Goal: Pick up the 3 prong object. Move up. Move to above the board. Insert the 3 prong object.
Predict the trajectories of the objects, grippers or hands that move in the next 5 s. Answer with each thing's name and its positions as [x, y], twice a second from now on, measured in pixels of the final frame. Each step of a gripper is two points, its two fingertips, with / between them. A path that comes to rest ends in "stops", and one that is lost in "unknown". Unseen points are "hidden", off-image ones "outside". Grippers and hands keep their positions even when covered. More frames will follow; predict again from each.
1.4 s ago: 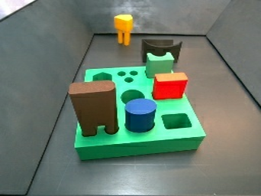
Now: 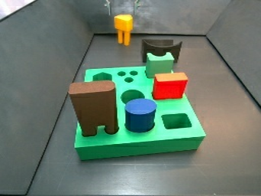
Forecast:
orange three-prong object: [124, 28] [124, 28] [124, 28] [124, 28] [125, 27] [125, 22] [125, 17] hidden hidden hidden hidden
gripper: [135, 15]/[113, 15] [133, 20]/[112, 21] [135, 25]/[115, 26] [130, 26]/[120, 26] [130, 26]/[121, 26] [131, 27]/[121, 27] [131, 15]/[121, 15] [129, 0]/[119, 0] outside outside outside

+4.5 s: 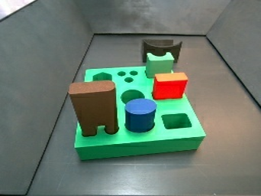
orange three-prong object: hidden hidden hidden hidden hidden hidden [116, 1] [115, 17] [120, 42] [127, 52] [120, 63]
green shape board: [137, 111] [137, 111] [137, 111] [137, 111] [137, 111] [137, 111] [137, 111] [137, 111] [137, 111] [137, 111] [131, 112]
brown two-prong block: [95, 107] [95, 107] [95, 107] [95, 107] [95, 107] [95, 107] [95, 107] [95, 107] [95, 107] [95, 107] [89, 109]
red rectangular block: [170, 86] [170, 86] [170, 86] [170, 86] [170, 86] [170, 86] [170, 86] [170, 86] [170, 86] [170, 86] [162, 85]
green arch block: [159, 65] [159, 65] [159, 65] [159, 65] [159, 65] [159, 65] [159, 65] [159, 65] [159, 65] [159, 65] [152, 65]
gripper: outside outside outside outside outside outside outside [126, 13]/[108, 10] [128, 42]/[112, 40] [137, 50]/[122, 47] [129, 62]/[114, 60]

